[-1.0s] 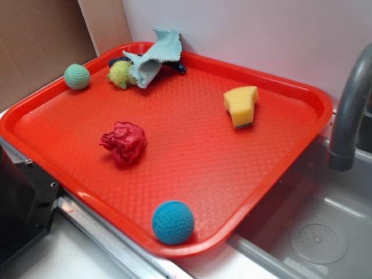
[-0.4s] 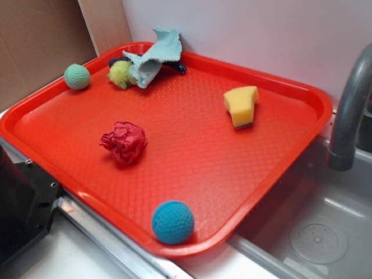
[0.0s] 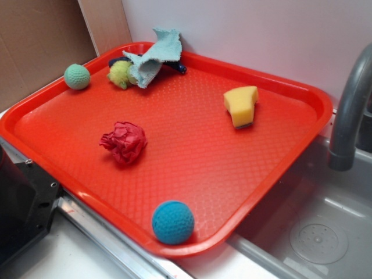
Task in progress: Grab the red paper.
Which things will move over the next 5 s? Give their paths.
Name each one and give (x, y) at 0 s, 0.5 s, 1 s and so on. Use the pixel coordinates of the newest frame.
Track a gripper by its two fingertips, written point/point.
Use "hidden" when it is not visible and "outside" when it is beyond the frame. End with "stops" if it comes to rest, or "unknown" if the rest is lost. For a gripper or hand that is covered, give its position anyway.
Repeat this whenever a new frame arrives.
crumpled red paper: (124, 142) (124, 142) (124, 142) (124, 142) (150, 135) (140, 107) (117, 69) (134, 109) (137, 117) (137, 117) (146, 116)
black robot gripper: outside (71, 47)/(106, 73) (77, 102)/(105, 135) (100, 129)/(123, 161) (133, 144)/(156, 172) (120, 112)/(144, 134) (94, 60)/(122, 78) (107, 61)/(129, 73) (114, 74)/(138, 93) (110, 97)/(134, 124) (124, 106)/(151, 133)

